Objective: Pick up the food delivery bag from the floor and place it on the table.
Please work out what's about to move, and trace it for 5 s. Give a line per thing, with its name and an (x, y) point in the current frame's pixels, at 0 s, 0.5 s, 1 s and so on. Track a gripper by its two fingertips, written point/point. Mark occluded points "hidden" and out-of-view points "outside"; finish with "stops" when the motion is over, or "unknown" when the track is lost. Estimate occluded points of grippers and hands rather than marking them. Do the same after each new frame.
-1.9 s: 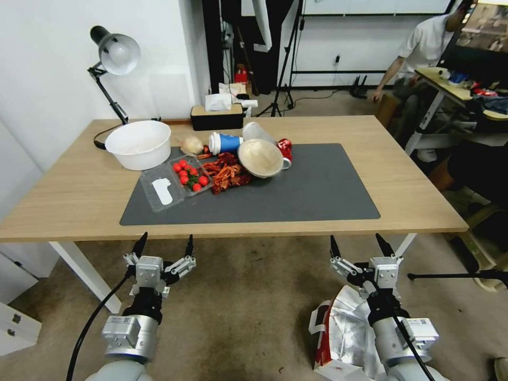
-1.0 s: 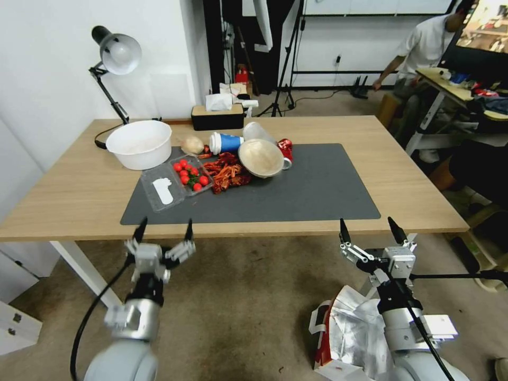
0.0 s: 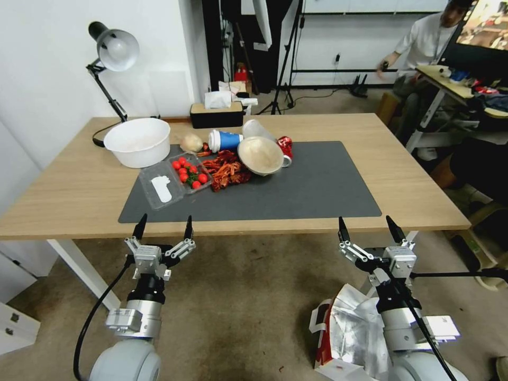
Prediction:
red and white delivery bag: (352, 337) (354, 335) (356, 333) (358, 332) (360, 331) (362, 330) (365, 329) (368, 328) (371, 327) (373, 326) (377, 324)

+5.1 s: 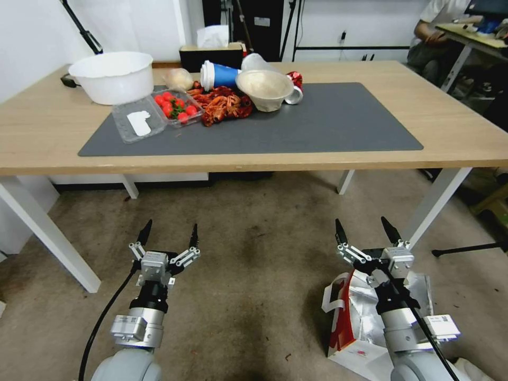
red and white delivery bag: (378, 324) (381, 322) (384, 321) (387, 319) (390, 316) (394, 313) (396, 310) stops
robot's left gripper: (153, 220)/(197, 224) (154, 220)/(197, 224) (153, 220)/(196, 224) (154, 220)/(196, 224) (154, 221)/(196, 224) (153, 221)/(196, 224) (153, 220)/(196, 223) (152, 218)/(195, 221) (149, 218)/(192, 221) (153, 227)/(194, 230) (157, 230)/(196, 233)
robot's right gripper: (382, 218)/(338, 220) (382, 219)/(339, 221) (382, 221)/(339, 223) (382, 222)/(339, 223) (383, 222)/(339, 223) (383, 221)/(340, 222) (386, 220)/(343, 221) (398, 216)/(354, 216) (436, 229)/(388, 230) (461, 245)/(412, 245) (474, 260)/(425, 259)

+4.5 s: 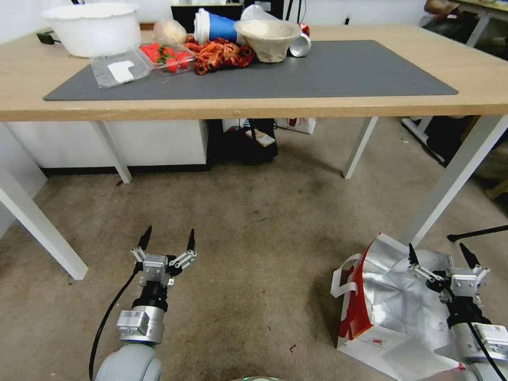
red and white delivery bag: (397, 309) (397, 309) (397, 309) (397, 309) (397, 308) (396, 307) (389, 305) (378, 304) (365, 303) (354, 296) (345, 293)
robot's left gripper: (153, 227)/(194, 230) (157, 230)/(196, 233) (158, 232)/(197, 235) (156, 233)/(196, 236) (155, 232)/(195, 234) (154, 232)/(194, 234) (153, 232)/(193, 233) (150, 231)/(191, 232) (142, 227)/(184, 227) (137, 225)/(179, 223) (144, 218)/(184, 218)
robot's right gripper: (461, 245)/(412, 245) (474, 260)/(425, 259) (473, 265)/(427, 262) (462, 268)/(428, 266) (446, 269)/(437, 268) (441, 268)/(441, 268) (430, 263)/(430, 263) (408, 245)/(408, 245) (382, 228)/(382, 229) (368, 216)/(367, 216) (356, 208)/(356, 208)

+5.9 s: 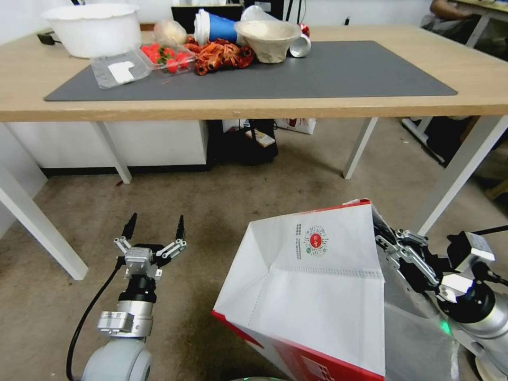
red and white delivery bag: (331, 298) (335, 302) (336, 303) (336, 305) (337, 306) (339, 306) stops
robot's left gripper: (139, 213)/(183, 215) (139, 214)/(183, 217) (137, 215)/(182, 218) (136, 215)/(180, 218) (137, 215)/(182, 219) (138, 215)/(182, 219) (137, 216)/(182, 220) (130, 218)/(176, 221) stops
robot's right gripper: (362, 218)/(362, 218) (365, 223)/(365, 223) (368, 225)/(368, 225) (372, 227)/(372, 227) (375, 230)/(375, 230) (379, 228)/(379, 228) (381, 229)/(381, 229) (381, 230)/(381, 231) stops

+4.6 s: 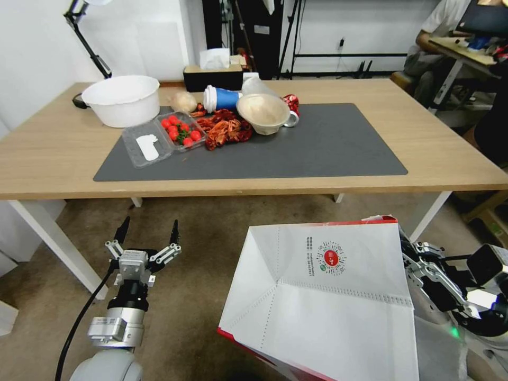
red and white delivery bag: (341, 309) (341, 309) (340, 309) (339, 308) (338, 307) (337, 308) (336, 307) (337, 297) (340, 267) (353, 213) (367, 179)
robot's right gripper: (381, 234)/(381, 234) (381, 233)/(381, 234) (382, 233)/(382, 234) (381, 233)/(381, 233) (379, 232)/(379, 232) (378, 232)/(378, 232) (376, 234)/(376, 234) (385, 218)/(385, 219) (408, 167)/(408, 167) (439, 100)/(439, 100) (457, 71)/(457, 71)

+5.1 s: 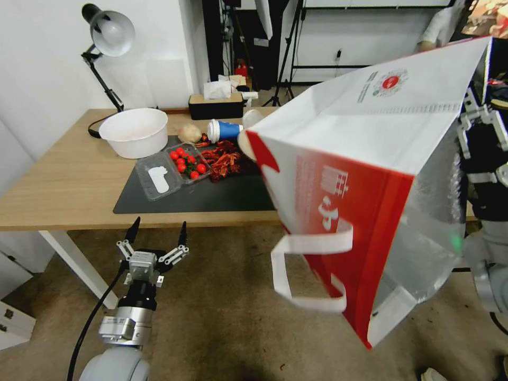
red and white delivery bag: (370, 173) (391, 156) (409, 143) (410, 141) (412, 134) (406, 125) (383, 126) (382, 122) stops
robot's left gripper: (141, 217)/(186, 222) (142, 218)/(186, 223) (143, 219)/(188, 224) (144, 219)/(188, 224) (146, 219)/(190, 225) (149, 220)/(193, 226) (149, 221)/(193, 226) (148, 219)/(192, 224) (147, 218)/(191, 223) (145, 226)/(188, 230) (148, 236)/(189, 240)
robot's right gripper: (464, 64)/(464, 64) (491, 40)/(491, 40) (505, 56)/(505, 56) (501, 63)/(501, 62) (502, 68)/(501, 68) (505, 67)/(498, 59) (496, 70)/(472, 59) (471, 108)/(439, 107) (440, 156)/(401, 159) (414, 205)/(375, 204) (401, 226)/(363, 225)

